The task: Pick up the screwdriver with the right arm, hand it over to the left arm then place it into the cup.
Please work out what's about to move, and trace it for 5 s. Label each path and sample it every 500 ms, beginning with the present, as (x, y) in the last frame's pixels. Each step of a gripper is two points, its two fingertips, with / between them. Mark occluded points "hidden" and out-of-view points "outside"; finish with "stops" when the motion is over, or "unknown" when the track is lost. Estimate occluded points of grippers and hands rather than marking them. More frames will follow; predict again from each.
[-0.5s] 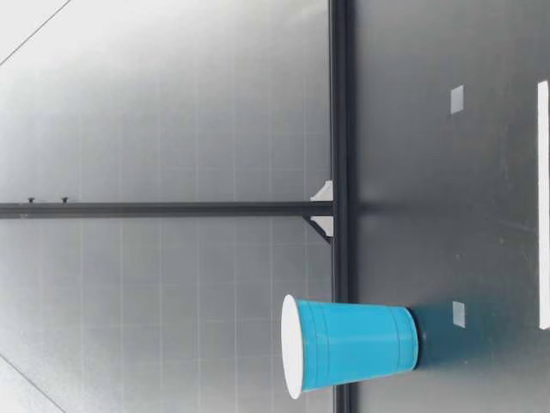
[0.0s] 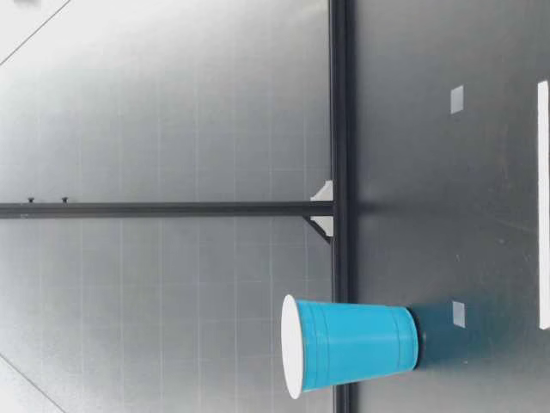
yellow-handled screwdriver: hidden hidden hidden hidden hidden hidden hidden (368, 265) (189, 327) (184, 352) (178, 376)
right gripper: outside outside (490, 275)/(484, 260) (548, 279)/(548, 267) (548, 277)/(548, 265) (548, 265)/(548, 258) (548, 245)/(548, 241) (368, 279)/(373, 268) (180, 342)/(191, 332) (168, 371)/(180, 359) (156, 401)/(169, 385)

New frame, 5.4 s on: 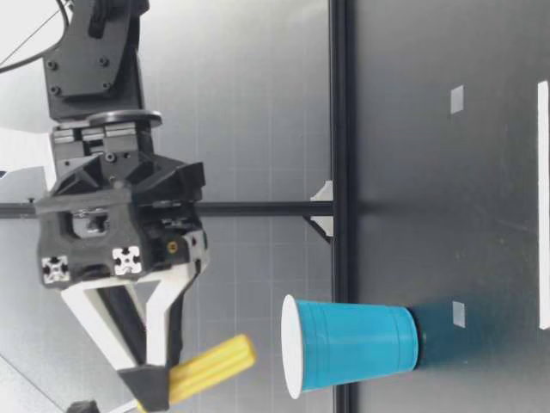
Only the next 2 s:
yellow-handled screwdriver: (176, 385) (198, 386) (234, 382) (293, 373) (339, 365)
right gripper: (152, 411)/(166, 394) (83, 305)/(112, 292) (38, 236)/(77, 227) (30, 225)/(70, 219) (24, 216)/(65, 212)
left gripper: (77, 403)/(90, 402) (117, 397)/(126, 396) (156, 381)/(163, 381) (195, 352)/(200, 353) (225, 329)/(230, 331)

